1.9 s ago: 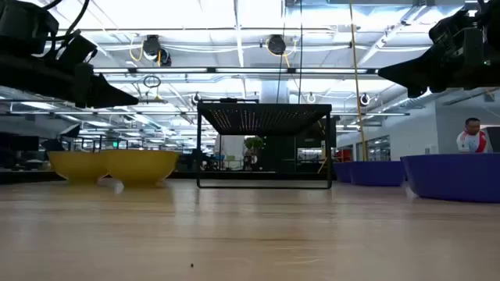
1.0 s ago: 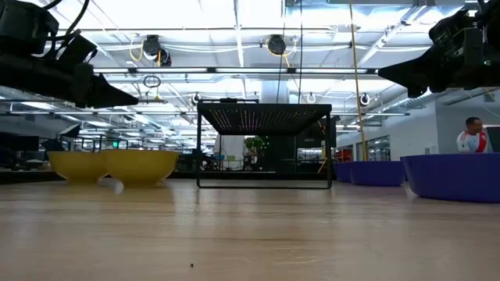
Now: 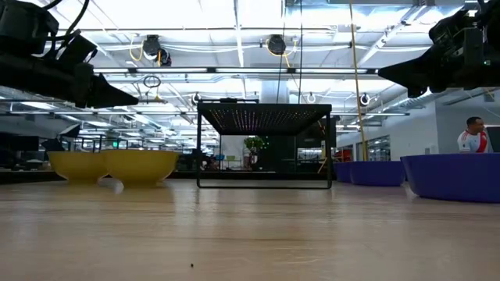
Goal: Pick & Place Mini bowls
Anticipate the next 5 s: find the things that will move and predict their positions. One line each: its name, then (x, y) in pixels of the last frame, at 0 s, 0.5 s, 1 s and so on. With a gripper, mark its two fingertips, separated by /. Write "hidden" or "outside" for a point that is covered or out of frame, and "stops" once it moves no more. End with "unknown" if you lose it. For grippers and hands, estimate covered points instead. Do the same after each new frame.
robot's right gripper: (382, 76)/(382, 76) (382, 76)/(382, 76) (382, 76)/(382, 76) (382, 76)/(382, 76) (382, 76)/(382, 76) (382, 76)/(382, 76) (382, 76)/(382, 76) (382, 76)/(382, 76) (382, 66)/(382, 66) (401, 2)/(401, 2) outside

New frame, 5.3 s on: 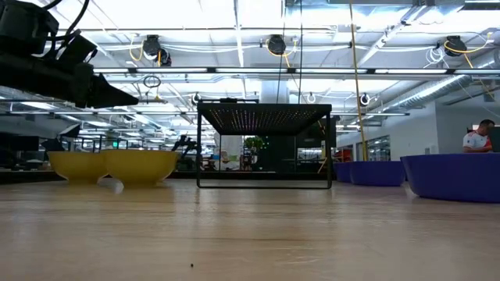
purple mini bowl: (469, 177) (469, 177) (469, 177) (469, 177) (469, 177) (473, 177) (470, 153) (402, 59) (313, 12) (293, 60) (294, 77)
robot's right gripper: outside outside (449, 91)/(438, 99) (456, 145)/(449, 150) (461, 156)/(453, 161) (459, 158)/(455, 159) (458, 146)/(457, 146) (375, 63)/(375, 63) (307, 20)/(307, 20) (294, 74)/(294, 74) (298, 93)/(298, 93)

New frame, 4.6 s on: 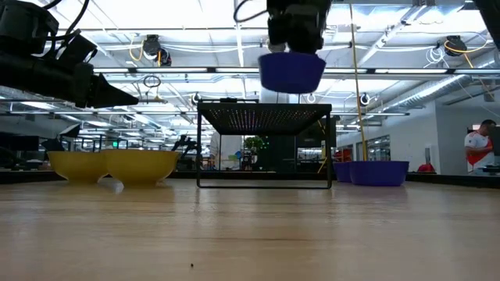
purple mini bowl: (292, 73) (294, 78) (296, 84) (298, 89) stops
robot's right gripper: (296, 83)/(296, 83) (299, 93)/(299, 93) (307, 103)/(307, 103) (305, 104)/(305, 104) (301, 102)/(302, 105) (298, 87)/(301, 93) (320, 69)/(323, 71) (344, 53)/(347, 56) (365, 49)/(367, 53) (370, 49)/(373, 53) (370, 37)/(369, 44)

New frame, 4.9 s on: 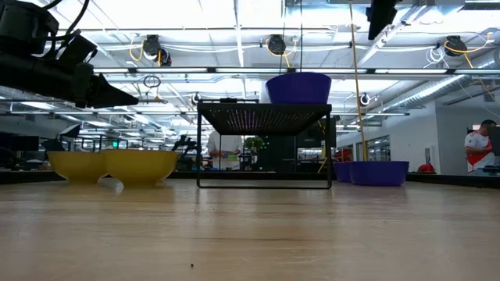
robot's right gripper: (370, 40)/(370, 46) (368, 34)/(370, 42) (393, 65)/(394, 72) (401, 102)/(400, 106) (394, 126)/(391, 130) (386, 149)/(384, 151) (385, 154)/(385, 156) (382, 146)/(384, 148) (371, 147)/(373, 152) (370, 147)/(370, 148) (373, 152)/(374, 153)

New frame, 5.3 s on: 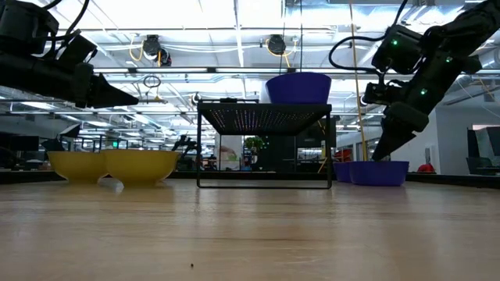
purple mini bowl: (378, 173) (379, 173) (381, 173) (382, 173) (383, 173) (383, 173) (383, 173) (385, 173) (389, 173) stops
robot's right gripper: (374, 154)/(375, 155) (370, 161)/(372, 161) (385, 170)/(388, 170) (385, 166)/(388, 166) (385, 165)/(387, 165) stops

